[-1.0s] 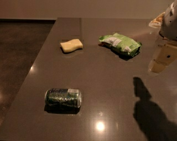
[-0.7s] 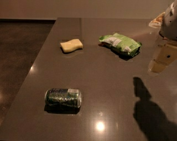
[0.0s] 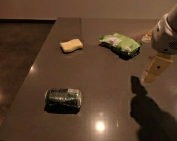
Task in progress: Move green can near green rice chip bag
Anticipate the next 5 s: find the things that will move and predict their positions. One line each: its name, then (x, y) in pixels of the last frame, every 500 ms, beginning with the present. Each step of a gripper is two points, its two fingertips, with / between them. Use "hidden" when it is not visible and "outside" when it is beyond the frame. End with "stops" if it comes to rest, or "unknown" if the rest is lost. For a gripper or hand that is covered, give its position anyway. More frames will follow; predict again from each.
green can: (63, 98) (63, 98) (63, 98) (63, 98) (63, 98) (63, 98) (63, 98) (63, 98) (63, 98) (64, 97) (67, 93)
robot gripper: (145, 84)/(142, 40) (138, 95)/(135, 52) (131, 107)/(127, 62) (125, 118)/(118, 71) (111, 124)/(105, 75) (95, 127)/(90, 76) (78, 130)/(75, 78) (73, 127)/(72, 77) (67, 124)/(69, 76) (69, 115)/(70, 82) (71, 105)/(72, 86)

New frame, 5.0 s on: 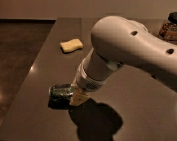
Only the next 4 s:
green can: (67, 93) (75, 82) (86, 71) (97, 64) (109, 60) (118, 57) (121, 58) (123, 59) (125, 59)
robot gripper: (71, 105)/(72, 86) (79, 92)/(80, 76) (90, 81)/(91, 66) (101, 73)/(103, 58) (111, 69)/(115, 55) (120, 66)/(124, 53) (122, 66)/(127, 53) (124, 67)/(128, 54) (125, 68)/(130, 55)

